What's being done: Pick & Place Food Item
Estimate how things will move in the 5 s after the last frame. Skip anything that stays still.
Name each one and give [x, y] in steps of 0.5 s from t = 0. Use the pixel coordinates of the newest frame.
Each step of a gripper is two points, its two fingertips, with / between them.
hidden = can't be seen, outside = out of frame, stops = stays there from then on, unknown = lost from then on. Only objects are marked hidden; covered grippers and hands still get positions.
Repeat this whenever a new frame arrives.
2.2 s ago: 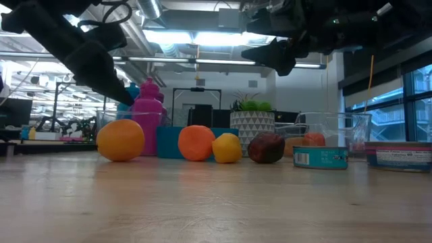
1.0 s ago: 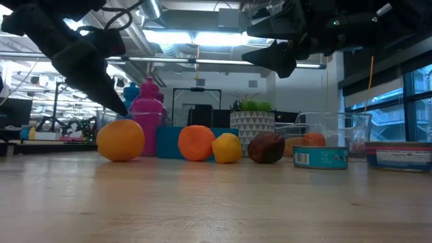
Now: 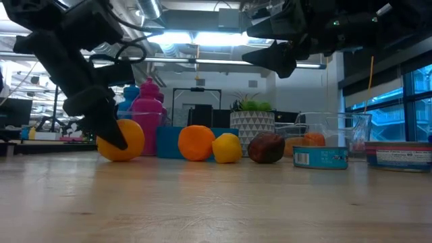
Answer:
large orange: [120, 140] [127, 129] [133, 118] [152, 43] [164, 36] [184, 48] [193, 54] [190, 56] [188, 56] stops
robot's left gripper: [127, 142]/[125, 149] [126, 147]/[124, 153] [140, 126]/[135, 131] [161, 55]/[157, 50] [173, 43]/[169, 45] [195, 50]/[193, 59] [200, 60]/[197, 72] [199, 57]/[196, 71] [198, 54]/[195, 69] [198, 54]/[195, 70] [204, 45]/[201, 64]
robot's right gripper: [246, 33]/[242, 59] [246, 33]/[242, 59] [246, 33]/[242, 59] [245, 32]/[242, 60] [232, 29]/[235, 61] [229, 39]/[233, 71] [221, 34]/[223, 67] [191, 40]/[195, 71] [185, 35]/[190, 66] stops

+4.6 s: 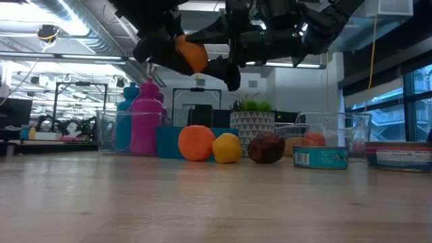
large orange: [188, 54] [187, 54] [218, 48] [248, 52] [278, 71] [307, 91] [322, 113] [320, 130] [319, 134] [327, 140] [340, 144]
robot's left gripper: [198, 55]/[195, 71] [205, 38]/[203, 56] outside outside outside outside outside outside outside outside outside
robot's right gripper: [186, 38]/[189, 64] [187, 39]/[189, 65] [202, 37]/[208, 56] [260, 40]/[267, 50] [301, 53]/[308, 58] [308, 88]/[319, 88] [315, 112]/[326, 112] [316, 137]/[326, 134] [316, 138]/[326, 134] [316, 137]/[328, 133] [301, 122]/[313, 120]

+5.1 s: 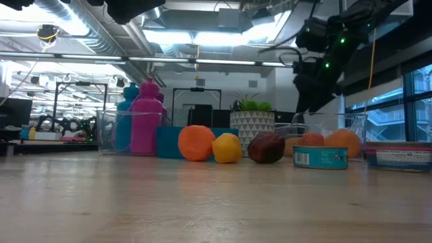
robot's left gripper: outside outside outside outside outside outside [154, 16]/outside [190, 22]/[177, 0] [203, 50]/[189, 29] [192, 27]/[175, 3] [176, 39]/[168, 19]
robot's right gripper: [297, 117]/[309, 116] [282, 59]/[292, 70] [284, 17]/[285, 39] outside outside outside [278, 2]/[263, 35] [258, 46]/[254, 57] [259, 53]/[256, 63] [262, 58]/[258, 67] [259, 103]/[258, 99]

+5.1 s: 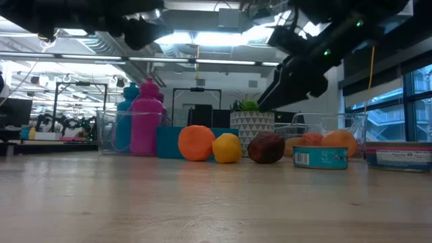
dark red apple: [266, 148] [266, 148] [265, 148] [263, 148] [261, 148] [262, 139] [256, 99] [271, 45] [283, 50] [290, 51] [293, 46]
robot's left gripper: [174, 30]/[164, 7] [171, 18]/outside outside [164, 0]/outside outside outside [166, 1]/outside outside outside outside [180, 6]/outside
robot's right gripper: [258, 110]/[258, 104] [268, 120]/[259, 111] [275, 144]/[258, 133] [274, 152]/[257, 142] [268, 152]/[255, 145] [270, 143]/[262, 139] [255, 102]/[249, 101] [275, 38]/[274, 41] [284, 50]/[283, 52] [292, 63]/[290, 66] [292, 45]/[292, 50]

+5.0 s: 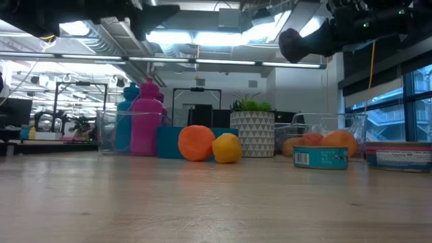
dark red apple: [293, 46] [298, 63] [296, 91] [285, 122] [287, 131] [288, 136] [287, 139] stops
robot's left gripper: [180, 6]/outside [187, 13]/outside [187, 13]/outside [187, 13]/outside [187, 13]/outside [187, 13]/outside [187, 13]/outside [186, 13]/outside [175, 13]/outside stops
robot's right gripper: [292, 45]/[292, 50] [294, 62]/[297, 66] [292, 91]/[298, 93] [284, 125]/[290, 125] [287, 132]/[293, 131] [287, 137]/[293, 136] [285, 137]/[294, 136] [279, 101]/[289, 103] [289, 40]/[293, 53] [307, 22]/[297, 43] [284, 44]/[282, 61]

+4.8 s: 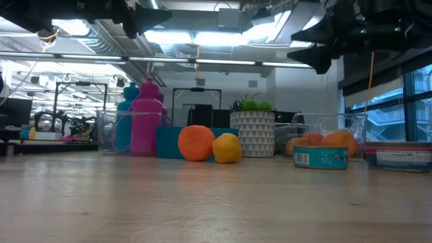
robot's left gripper: [173, 13]/outside [172, 15]/outside [173, 25]/[172, 4] [173, 26]/[172, 1] [173, 25]/[172, 0] [173, 16]/outside [166, 10]/outside [157, 38]/[149, 10] [138, 53]/[121, 20] [146, 48]/[134, 18] [156, 50]/[153, 28]
robot's right gripper: [290, 37]/[286, 55] [283, 48]/[281, 64] [283, 48]/[281, 63] [282, 43]/[281, 59] [282, 42]/[281, 58] [283, 41]/[280, 57] [285, 36]/[280, 54] [287, 31]/[280, 51] [294, 16]/[281, 42] [308, 54]/[293, 80] [318, 113]/[304, 116]

